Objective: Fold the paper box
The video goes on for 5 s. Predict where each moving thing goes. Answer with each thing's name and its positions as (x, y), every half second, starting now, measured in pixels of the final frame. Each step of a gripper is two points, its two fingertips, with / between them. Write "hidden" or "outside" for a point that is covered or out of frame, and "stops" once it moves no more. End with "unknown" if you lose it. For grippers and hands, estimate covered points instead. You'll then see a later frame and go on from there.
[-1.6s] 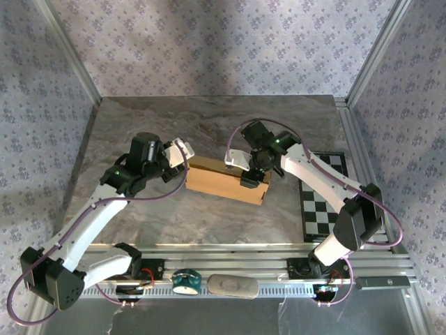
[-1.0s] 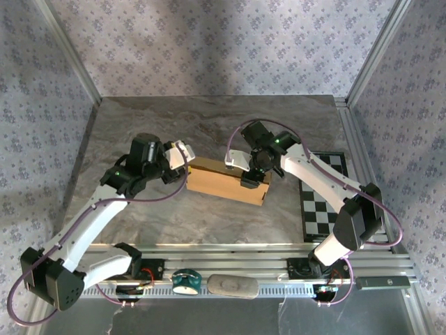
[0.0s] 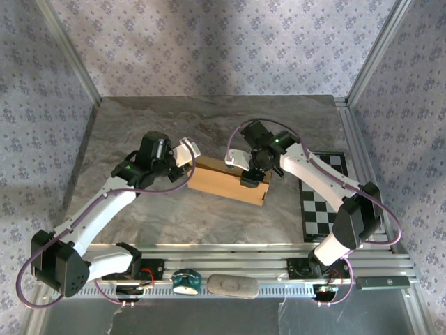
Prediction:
brown cardboard box: (229, 180) (229, 178) (229, 175) (229, 174) (229, 174) (227, 175) (222, 174) (221, 176) (221, 177) (219, 177) (219, 173)
robot's left gripper: (187, 155)/(191, 162) (188, 155)/(190, 158) (189, 155)/(189, 156) (190, 158)/(190, 158) (190, 155)/(190, 155) (183, 151)/(187, 153) (181, 151)/(183, 151) (182, 151)/(182, 151) stops
robot's right gripper: (244, 182)/(246, 172) (243, 183)/(246, 170) (239, 181)/(244, 166) (237, 177)/(244, 163) (237, 174)/(240, 166) (236, 171)/(237, 168) (235, 170)/(236, 168) (234, 169)/(235, 168) (234, 169)/(234, 167) (233, 167)/(234, 164) (231, 164)/(238, 152)

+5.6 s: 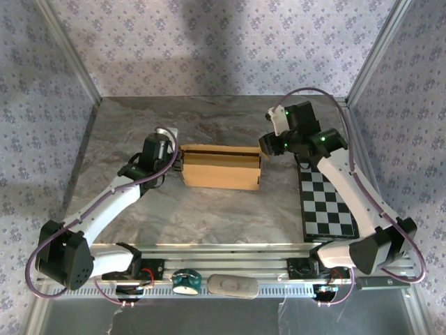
brown cardboard box: (222, 167) (222, 164) (222, 164) (222, 164) (221, 164) (221, 163) (221, 165) (220, 167) (219, 169) (218, 173) (217, 177)
robot's right gripper: (262, 143)/(272, 139) (262, 150)/(270, 147) (263, 148)/(271, 144) (263, 149)/(267, 147) (262, 149)/(262, 149) (260, 149)/(260, 149) (260, 152)/(260, 152) (260, 156)/(260, 156) (259, 160)/(259, 160) (259, 167)/(259, 167) (258, 170)/(258, 170)

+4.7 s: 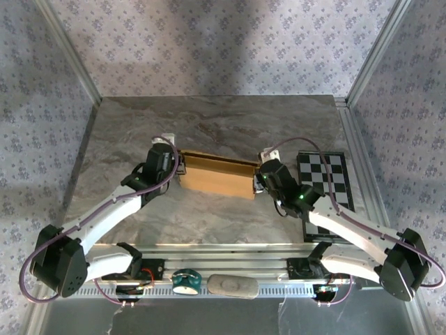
robot's left gripper: (180, 155)/(180, 155) (174, 163)/(185, 161) (170, 170)/(182, 165) (169, 172)/(180, 167) (166, 166)/(175, 161) (166, 163)/(173, 154) (169, 173)/(175, 152) (176, 174)/(179, 156) (177, 171)/(179, 160) stops
robot's right gripper: (258, 170)/(258, 170) (257, 170)/(257, 170) (255, 169)/(255, 169) (255, 169)/(255, 169) (256, 170)/(256, 170) (256, 169)/(256, 169) (256, 169)/(256, 169) (256, 169)/(256, 169) (256, 169)/(256, 169) (251, 175)/(266, 172) (258, 159)/(271, 170)

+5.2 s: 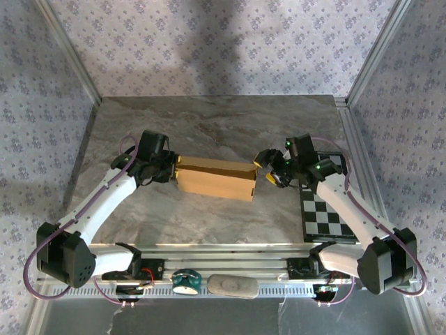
brown cardboard box: (215, 178) (215, 178) (216, 178) (216, 179) (212, 179) (208, 181) (207, 186) (207, 191) (207, 195) stops
robot's left gripper: (177, 172)/(178, 162) (177, 172)/(178, 162) (177, 172)/(178, 164) (177, 172)/(177, 168) (175, 168)/(175, 165) (167, 189)/(167, 187) (168, 224)/(170, 218) (135, 168)/(151, 147) (111, 185)/(135, 176) (122, 164)/(146, 160) (122, 164)/(145, 160)
robot's right gripper: (256, 162)/(267, 175) (257, 169)/(263, 179) (257, 174)/(261, 180) (256, 174)/(259, 177) (252, 167)/(255, 169) (247, 188)/(251, 188) (250, 196)/(257, 197) (291, 138)/(317, 147) (300, 170)/(325, 173) (299, 159)/(323, 160) (298, 161)/(322, 162)

